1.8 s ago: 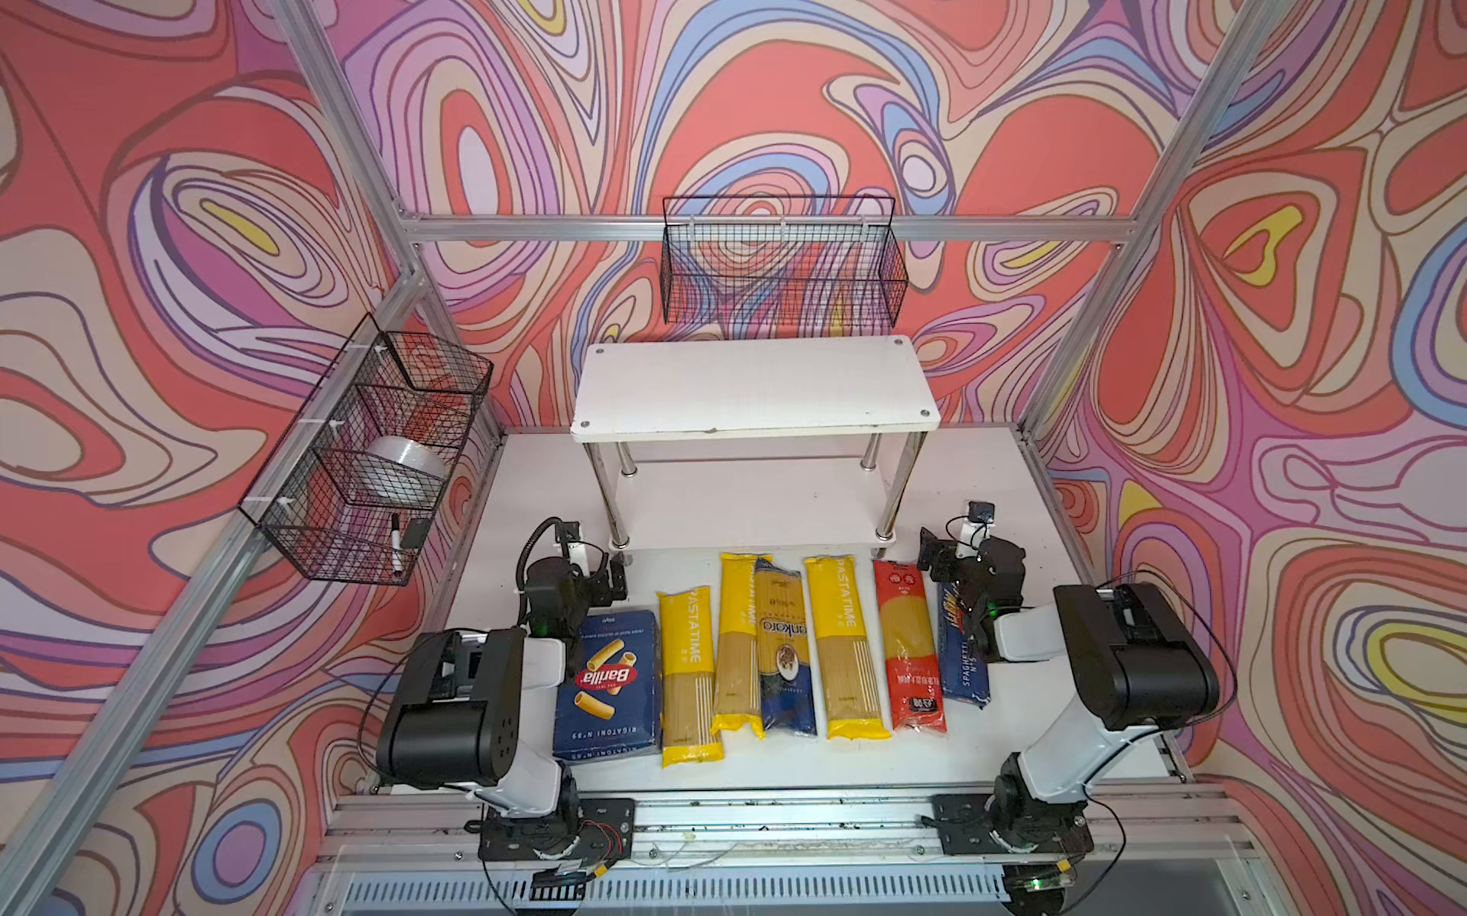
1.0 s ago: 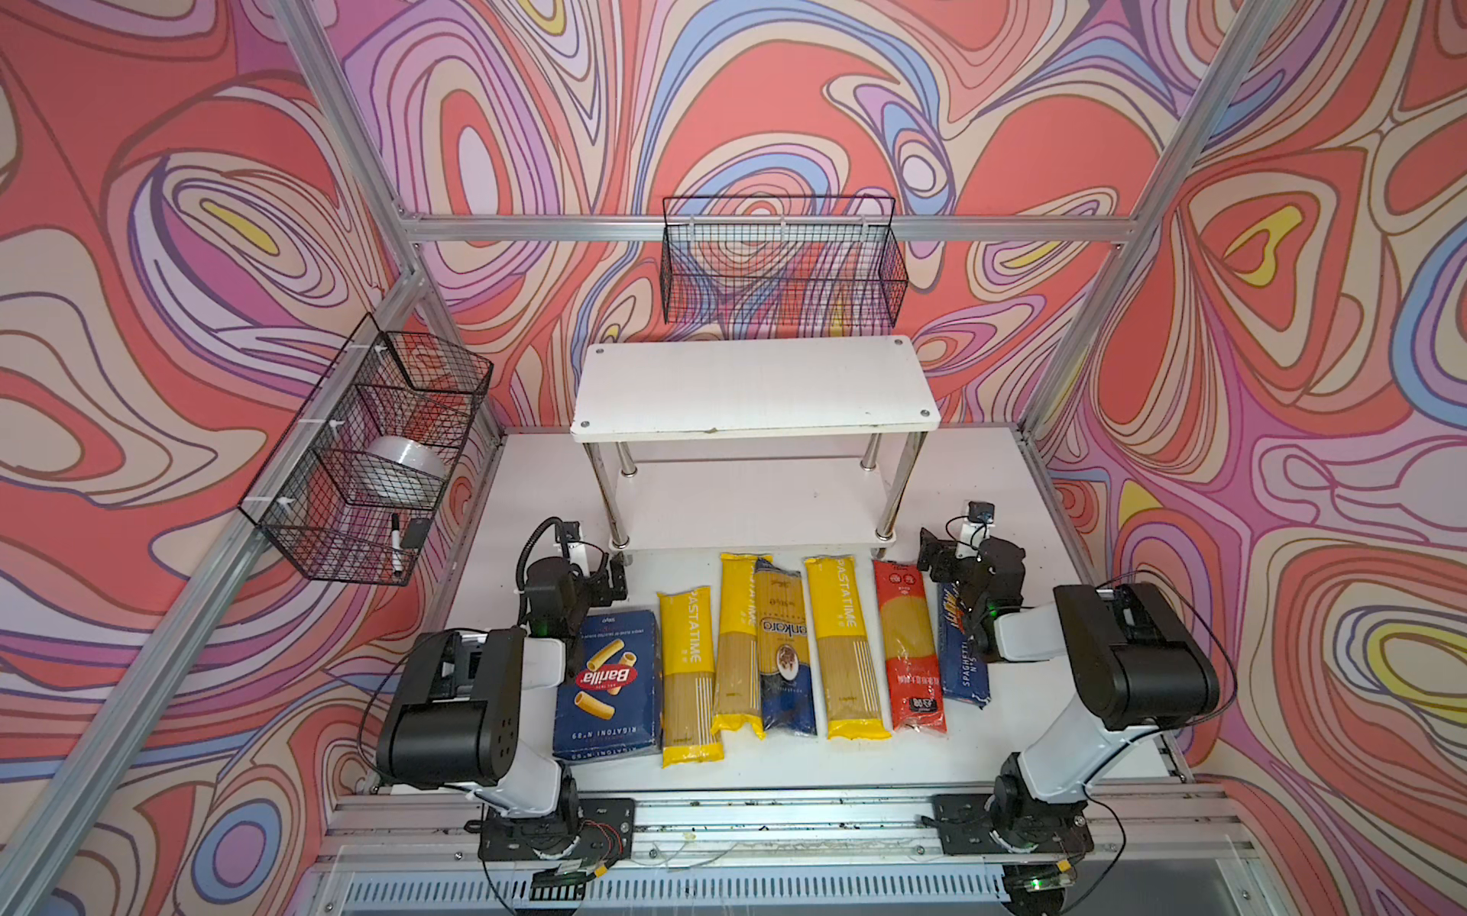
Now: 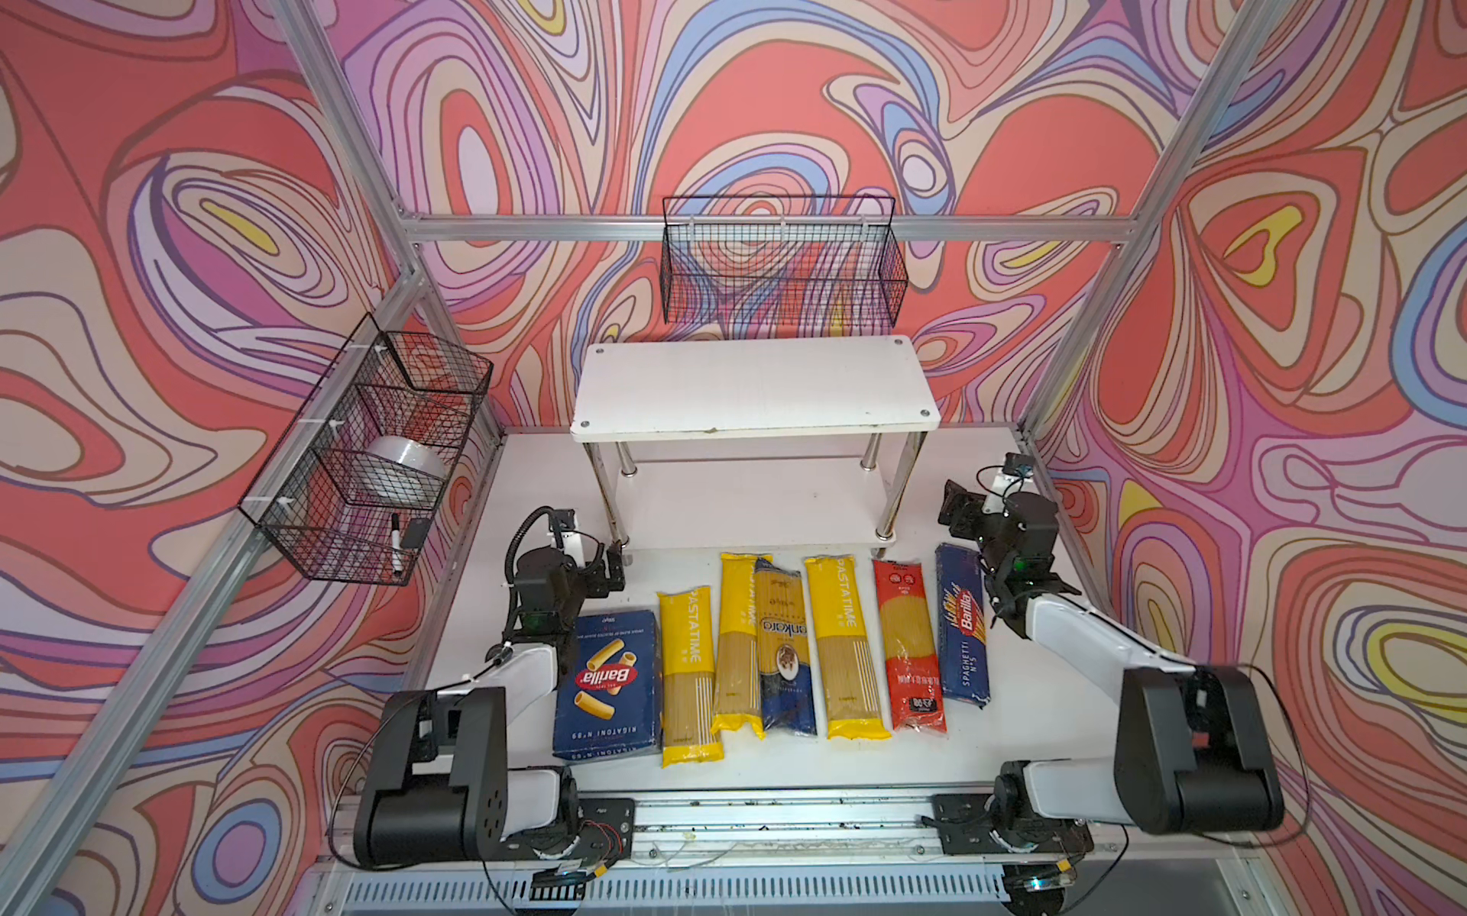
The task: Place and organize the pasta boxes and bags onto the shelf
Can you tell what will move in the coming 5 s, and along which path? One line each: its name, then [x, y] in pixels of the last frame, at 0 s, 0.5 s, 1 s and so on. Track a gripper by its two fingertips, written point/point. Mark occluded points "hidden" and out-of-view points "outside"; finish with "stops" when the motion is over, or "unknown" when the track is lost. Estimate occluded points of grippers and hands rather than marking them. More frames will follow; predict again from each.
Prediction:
robot's left gripper: [563, 543]/[620, 544] [626, 533]/[681, 549] [608, 580]/[665, 591] stops
robot's right gripper: [947, 484]/[994, 492] [880, 532]/[925, 536] [839, 613]/[884, 607] [825, 650]/[872, 641] [824, 660]/[875, 651] [824, 662]/[875, 654] [822, 662]/[873, 654] [820, 664]/[872, 659] [823, 661]/[868, 656] [827, 656]/[857, 652] [830, 654]/[850, 651]

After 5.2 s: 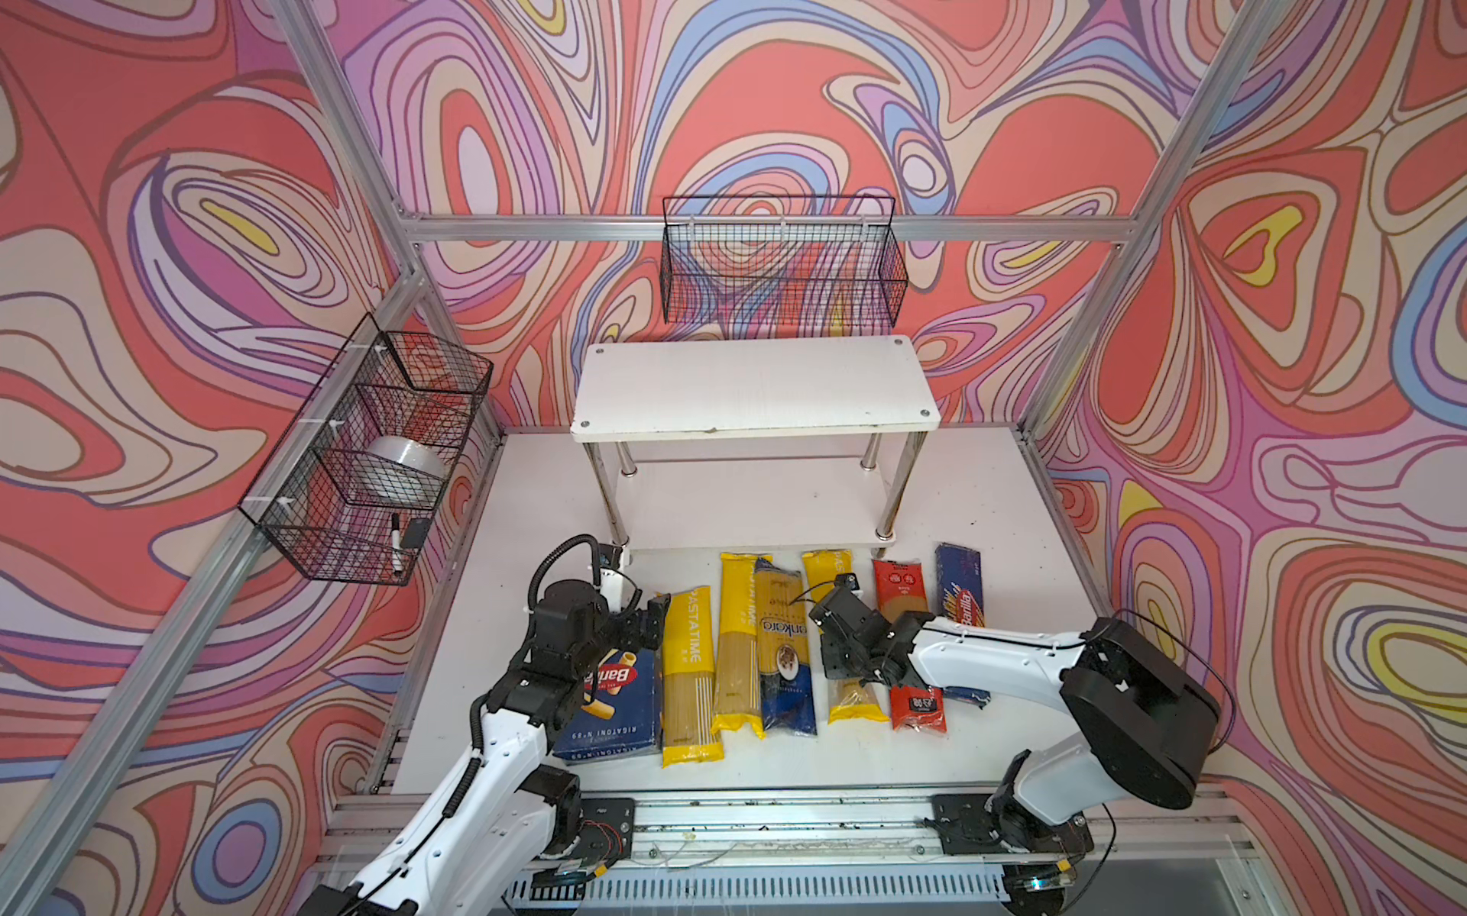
yellow spaghetti bag: [841, 634] [841, 634] [850, 642] [850, 636] [850, 630] [846, 607] [845, 583] [841, 561] [832, 531] [830, 492] [878, 421]
robot's right gripper: [830, 653]/[850, 651] [834, 653]/[850, 651] [845, 657]/[857, 655] [847, 650]/[857, 649] [846, 640]/[856, 637] [848, 624]/[857, 620] [847, 601]/[857, 595] [847, 582]/[856, 575] [838, 551]/[847, 544] [837, 511]/[847, 504] [880, 448]/[892, 443]

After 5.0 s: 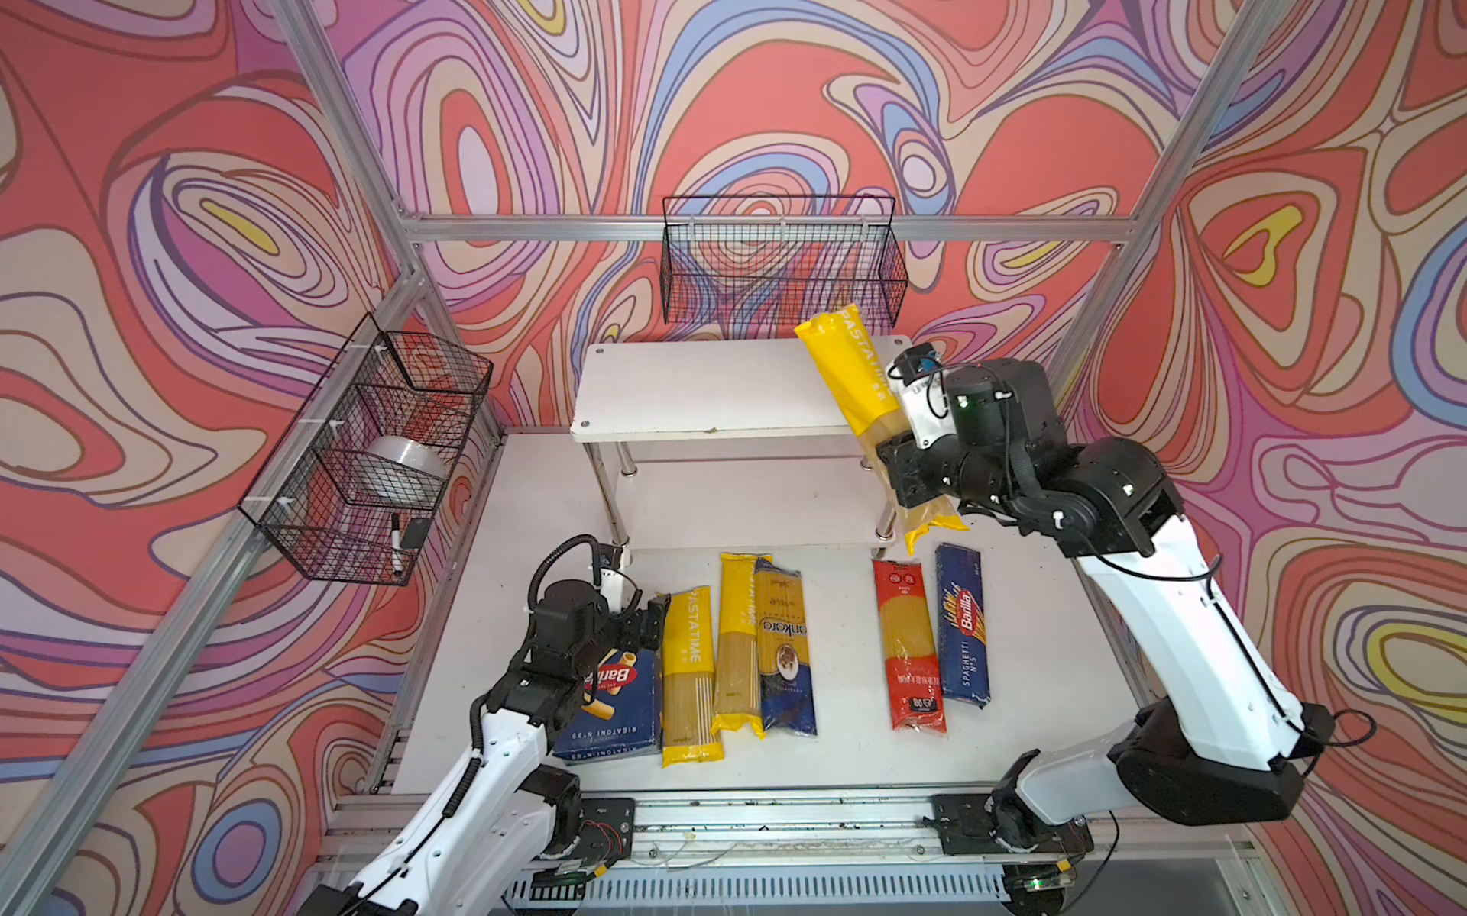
yellow spaghetti bag: [878, 421] [887, 398] [899, 385] [896, 378] [896, 387] [896, 398] stops
robot's right gripper: [879, 448]/[891, 443] [887, 418]/[899, 415] [898, 403]/[909, 401] [898, 397]/[909, 395] [891, 392]/[911, 388] [887, 383]/[915, 379] [940, 403]/[975, 397] [928, 476]/[961, 468] [913, 500]/[944, 496] [891, 484]/[921, 480] [875, 478]/[905, 474]

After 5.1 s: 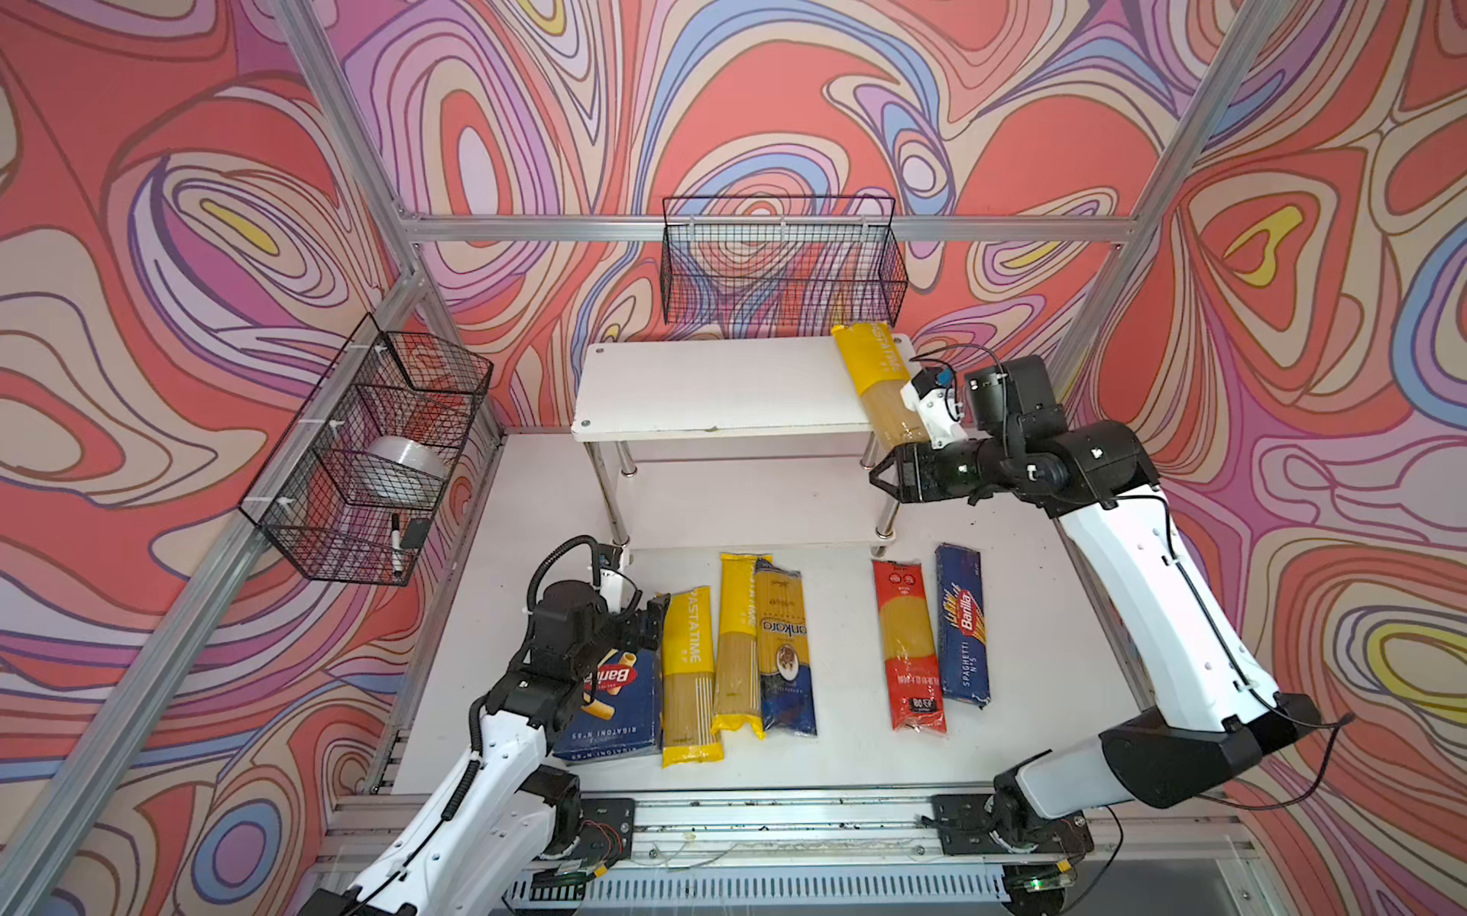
red spaghetti bag: [908, 646] [908, 646] [908, 646] [908, 646] [908, 646] [908, 646] [908, 646] [908, 646] [903, 644] [887, 646] [878, 648]
robot's right gripper: [872, 476]/[901, 472] [860, 470]/[888, 467] [880, 481]/[917, 475] [886, 564]/[921, 558] [889, 604]/[928, 608] [894, 607]/[933, 618] [890, 620]/[931, 632] [889, 618]/[931, 633] [882, 620]/[925, 631] [862, 617]/[903, 626] [858, 637]/[906, 642]

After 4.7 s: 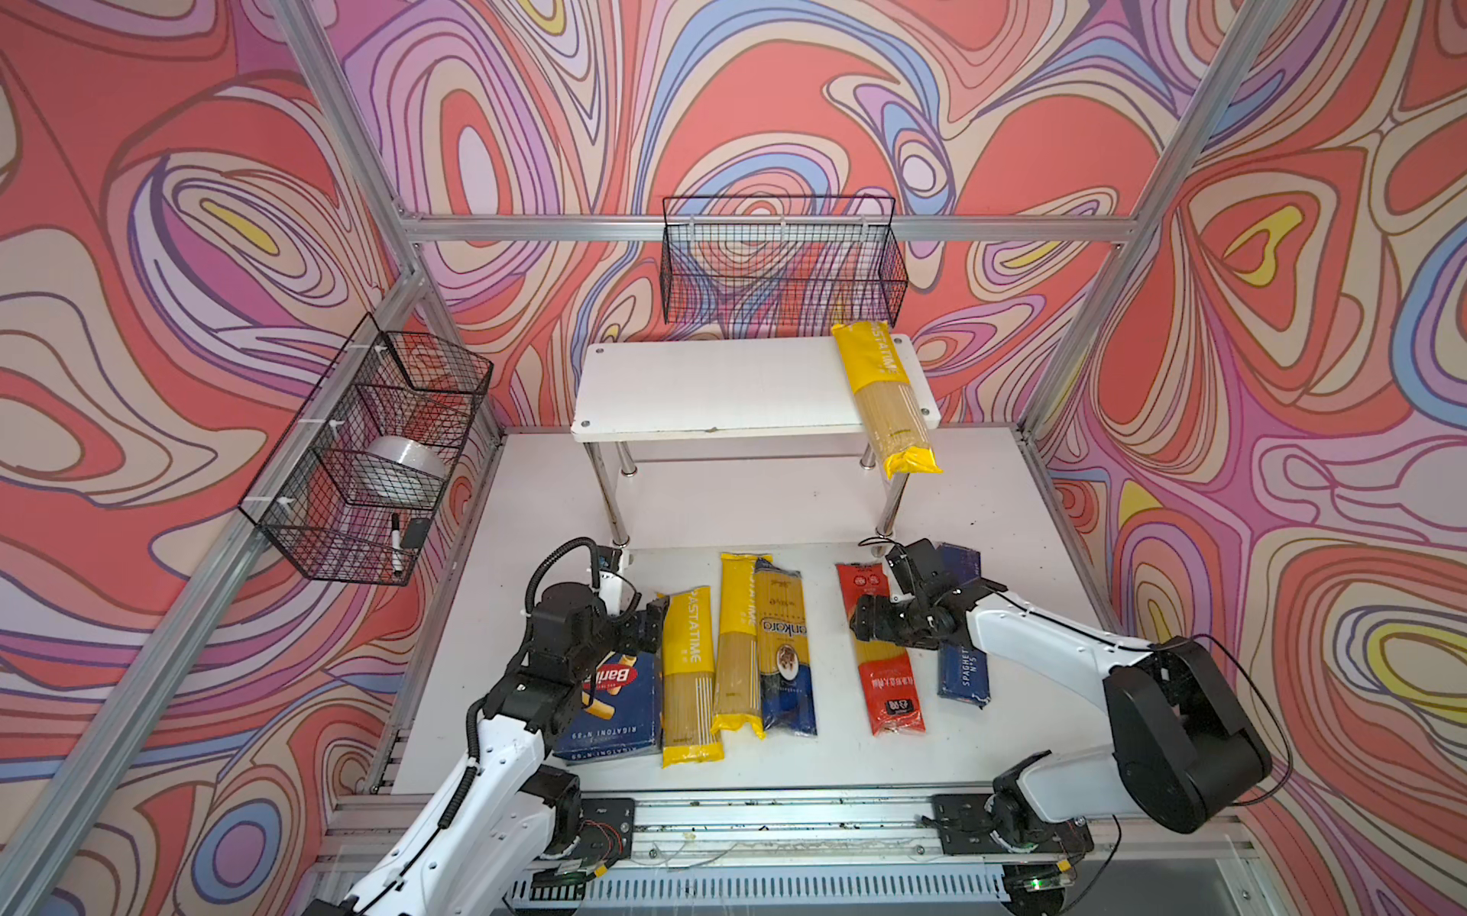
red spaghetti bag: [878, 648] [878, 648] [878, 648] [878, 648] [877, 646] [874, 642] [873, 641] [871, 645] [847, 632] [824, 612] [809, 575]
robot's right gripper: [853, 626]/[898, 631] [854, 648]/[903, 651] [856, 658]/[907, 661] [856, 667]/[906, 668] [859, 666]/[902, 666] [860, 660]/[887, 661] [862, 659]/[879, 660] [862, 667]/[876, 667] [842, 652]/[853, 649] [827, 640]/[837, 636] [814, 600]/[823, 594]

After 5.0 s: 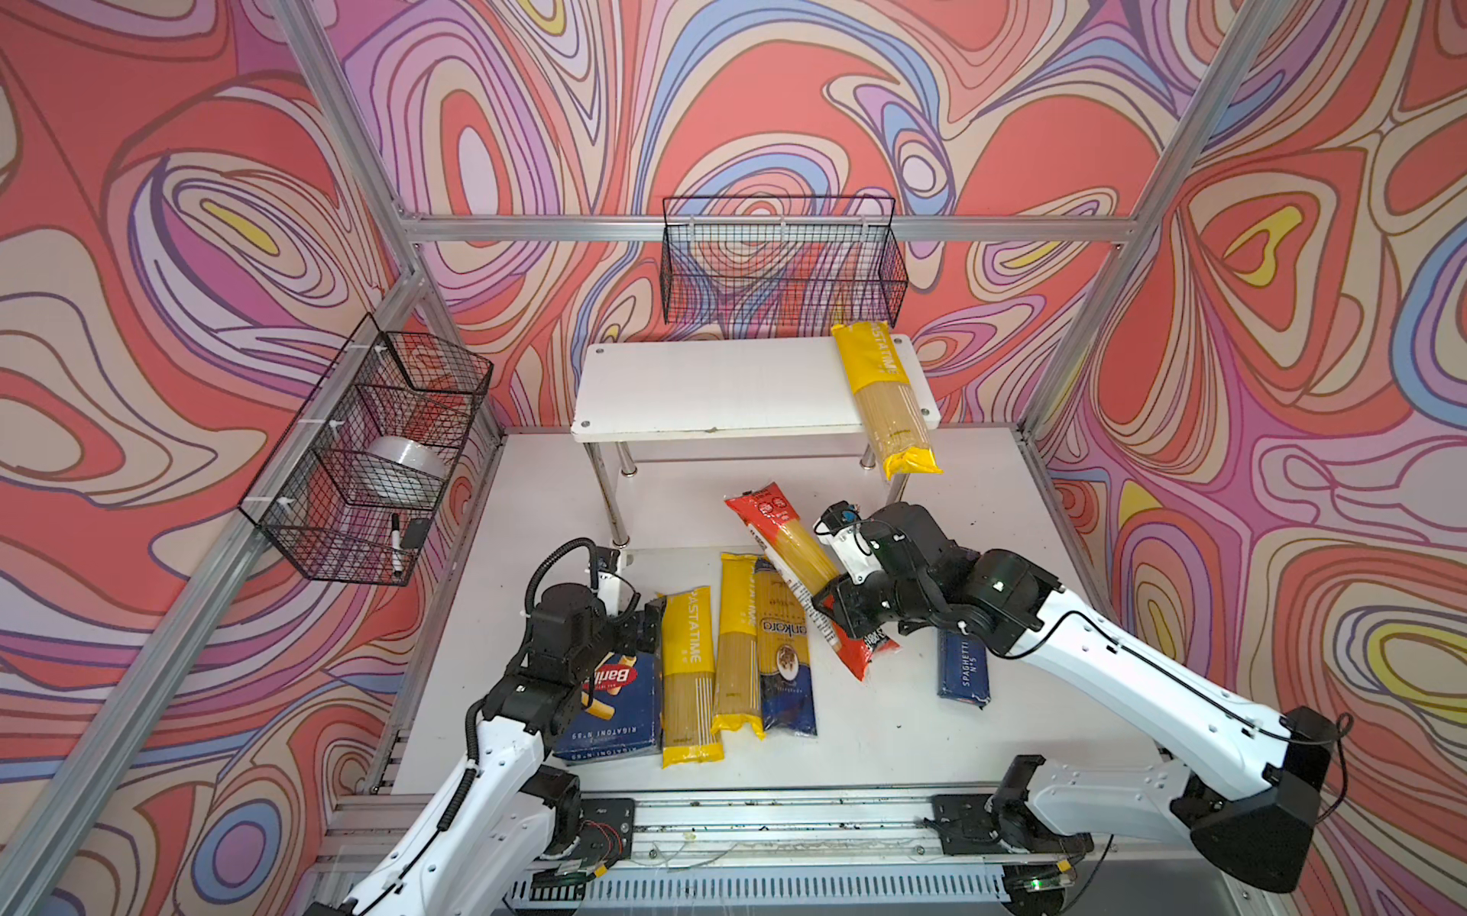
red spaghetti bag: [809, 577] [802, 538] [802, 527] [795, 501] [800, 442] [810, 408] [819, 383] [826, 366] [831, 356] [830, 357] [830, 389]
robot's right gripper: [815, 601]/[824, 596] [807, 563]/[817, 557] [804, 548]/[814, 543] [798, 535]/[807, 529] [813, 465]/[824, 460] [818, 423]/[831, 420] [818, 403]/[830, 400] [822, 391]/[834, 390] [827, 381]/[838, 380] [819, 377]/[841, 376] [834, 359]/[862, 359]

